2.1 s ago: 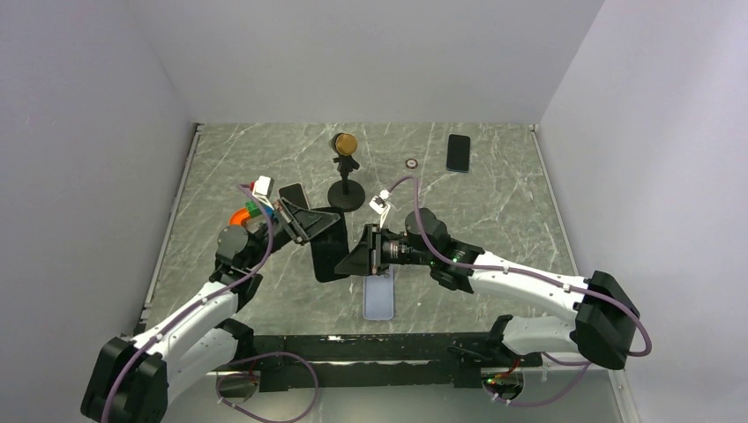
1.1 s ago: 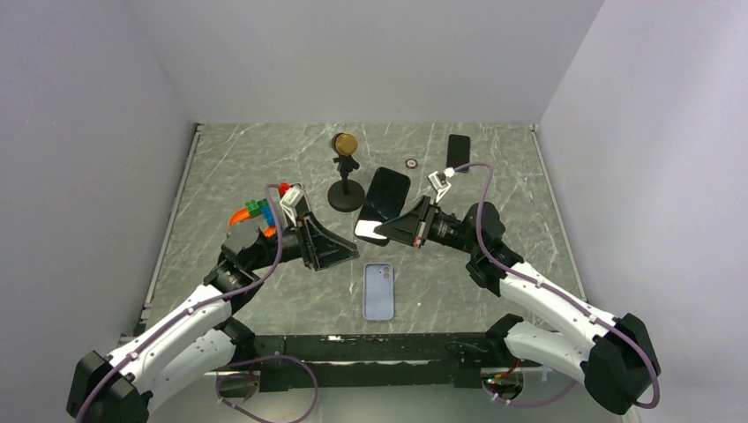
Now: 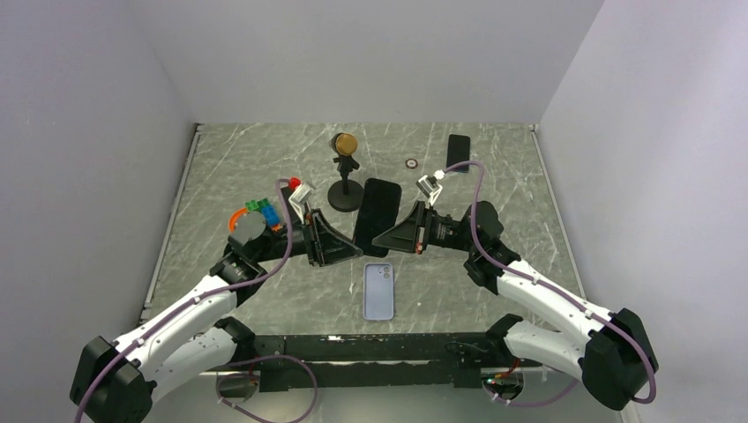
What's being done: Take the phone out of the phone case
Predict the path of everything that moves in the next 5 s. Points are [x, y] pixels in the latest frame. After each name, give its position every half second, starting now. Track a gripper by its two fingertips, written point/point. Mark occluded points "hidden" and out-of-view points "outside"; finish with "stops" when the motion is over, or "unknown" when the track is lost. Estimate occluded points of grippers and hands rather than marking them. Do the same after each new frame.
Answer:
black phone: [376, 217] [375, 217] [378, 219] [367, 228] [352, 241] [345, 248] [355, 240] [407, 205] [472, 193] [471, 184] [477, 186]
black phone case: [376, 217] [375, 217] [373, 217] [363, 226] [350, 237] [330, 229] [314, 216] [314, 216] [314, 216] [315, 215] [328, 210]
robot's left gripper: [362, 248]/[362, 250] [359, 249]/[359, 250] [353, 251]/[354, 253] [353, 254]/[353, 254] [328, 261]/[343, 271] [304, 264]/[329, 263] [306, 261]/[333, 258] [296, 254]/[320, 236] [309, 241]/[320, 225] [317, 223]/[320, 220] [326, 220]/[326, 220]
robot's right gripper: [373, 241]/[373, 241] [372, 242]/[372, 242] [375, 244]/[375, 244] [372, 246]/[371, 247] [352, 261]/[352, 262] [343, 270]/[343, 271] [345, 270]/[345, 270] [412, 215]/[413, 216] [463, 208]/[463, 208] [462, 200]/[463, 201] [469, 204]/[470, 204]

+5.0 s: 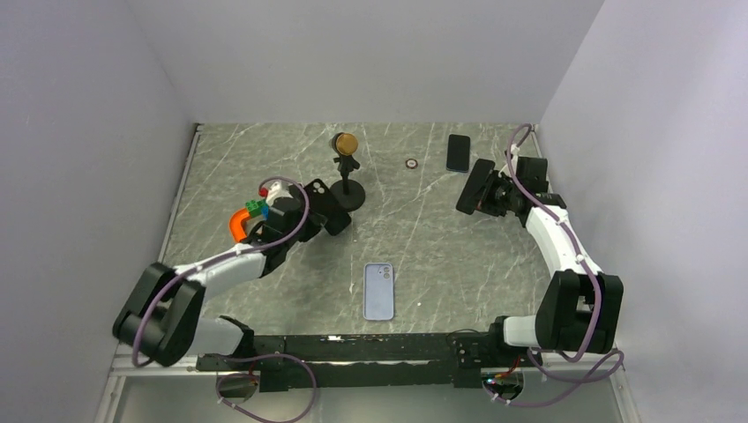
black phone: [476, 187] [490, 177] [493, 176] [491, 172] [485, 162] [486, 154] [481, 152] stops
black phone case: [327, 207] [342, 264] [344, 288] [344, 294] stops
robot's left gripper: [324, 219]/[324, 219] [331, 276]/[332, 276] [335, 300]/[335, 300] [322, 299]/[340, 296] [309, 268]/[335, 270] [303, 262]/[329, 265] [299, 262]/[327, 264] [293, 240]/[324, 235] [288, 210]/[319, 202] [281, 203]/[311, 196] [278, 210]/[308, 201]
robot's right gripper: [468, 203]/[469, 204] [483, 194]/[484, 194] [483, 193]/[484, 194] [483, 195]/[484, 196] [481, 176]/[481, 177] [482, 167]/[485, 169] [474, 162]/[484, 166] [481, 183]/[509, 193] [436, 210]/[466, 217] [441, 211]/[471, 219] [445, 218]/[475, 226]

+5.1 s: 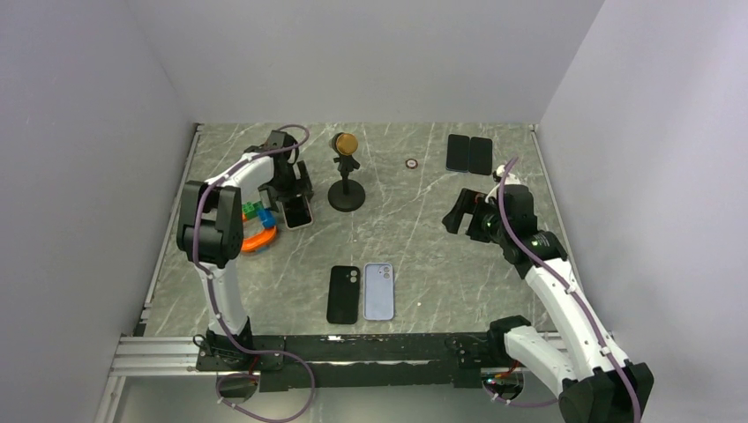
purple-edged phone with black screen: [296, 206] [295, 206] [293, 207] [304, 219] [343, 244] [345, 246] [353, 243] [370, 235] [370, 229] [368, 234] [367, 238]
pale pink phone case: [296, 206] [295, 206] [293, 207] [304, 219] [343, 244] [345, 246] [353, 243] [370, 235] [370, 229] [368, 234] [367, 238]
robot's left gripper: [278, 211]/[307, 202] [280, 213]/[307, 205] [283, 210]/[305, 205] [284, 209]/[307, 199] [334, 249]/[356, 238] [333, 251]/[357, 240] [337, 250]/[360, 240] [330, 231]/[352, 222] [365, 225]/[371, 223] [374, 225]/[375, 225] [374, 233]/[375, 233]
robot's right gripper: [445, 220]/[476, 227] [447, 228]/[478, 235] [450, 234]/[482, 244] [421, 242]/[449, 246] [357, 267]/[371, 261] [352, 269]/[362, 265] [354, 268]/[355, 268] [376, 255]/[377, 254] [372, 255]/[372, 255] [371, 262]/[371, 261] [377, 276]/[378, 268]

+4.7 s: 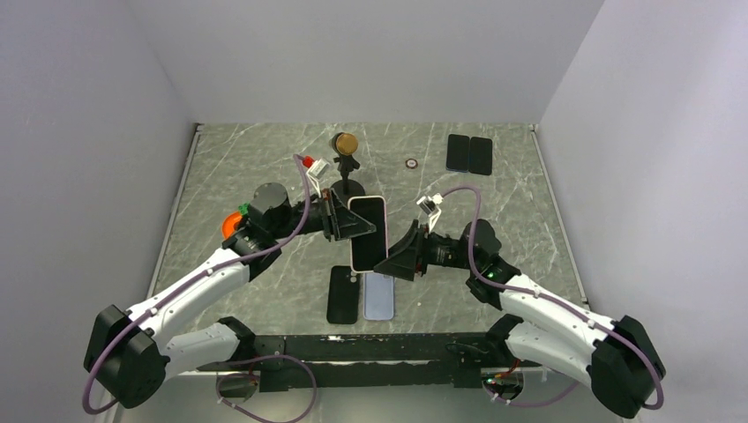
robot's right gripper: [374, 267]/[376, 259] [378, 279]/[377, 274] [374, 281]/[373, 278] [366, 284]/[364, 280] [366, 260]/[368, 258] [381, 263]/[394, 258] [386, 259]/[388, 258] [379, 262]/[380, 261] stops

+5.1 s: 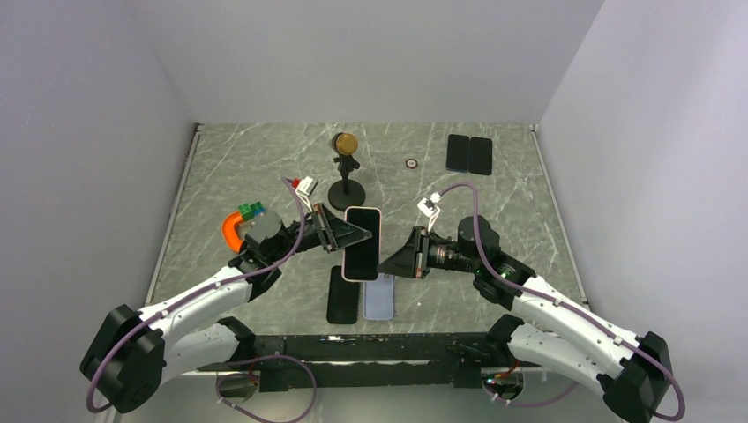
purple-edged phone with black screen: [362, 244] [358, 245] [354, 244] [352, 235] [350, 225] [357, 232] [365, 227] [380, 219] [383, 219] [381, 224] [382, 229]
pale pink phone case: [362, 244] [358, 245] [354, 244] [352, 235] [350, 225] [357, 232] [365, 227] [380, 219] [383, 219] [380, 224] [378, 226]
robot's left gripper: [370, 233]/[371, 232] [369, 235]/[370, 235] [368, 233]/[369, 233] [365, 223]/[365, 223] [362, 215]/[363, 215] [369, 219]/[369, 219] [369, 229]/[377, 227] [372, 256]/[380, 260] [379, 255]/[379, 255] [375, 261]/[376, 265] [371, 261]/[371, 265]
robot's right gripper: [377, 268]/[379, 267] [372, 270]/[374, 270] [362, 269]/[364, 270] [362, 256]/[364, 259] [362, 247]/[362, 250] [356, 255]/[355, 256] [361, 254]/[360, 254] [378, 238]/[378, 238] [380, 245]/[380, 245] [379, 249]/[378, 249] [384, 254]/[384, 254]

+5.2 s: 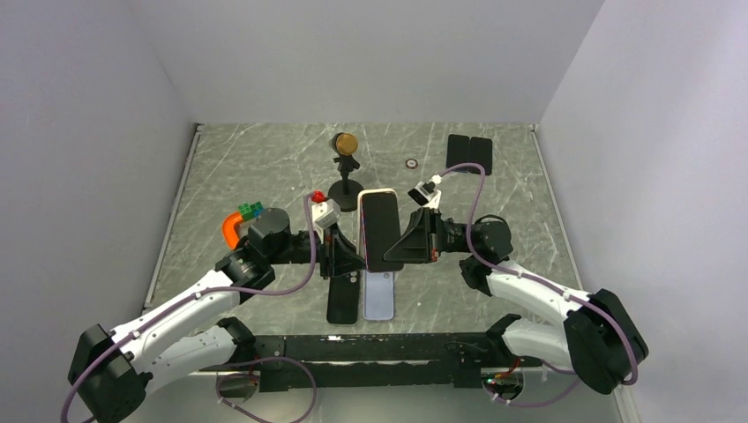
purple-edged phone with black screen: [382, 231] [376, 229] [384, 218] [390, 213] [393, 217] [413, 204] [466, 176] [510, 159] [506, 154] [505, 157] [505, 160]
pale pink phone case: [378, 227] [359, 229] [331, 253] [312, 276] [314, 293] [314, 297] stops
robot's left gripper: [369, 260]/[370, 263] [367, 246]/[369, 248] [340, 266]/[343, 267] [303, 315]/[306, 315] [306, 326]/[309, 326] [296, 322]/[320, 322] [288, 304]/[319, 306] [297, 269]/[323, 278] stops
robot's right gripper: [382, 256]/[381, 257] [370, 262]/[369, 263] [372, 253]/[371, 253] [386, 241]/[386, 241] [390, 241]/[390, 241] [409, 223]/[409, 223] [464, 188]/[465, 188] [506, 173]/[507, 174] [503, 165]/[504, 165] [496, 172]/[498, 173] [498, 172]/[505, 175]

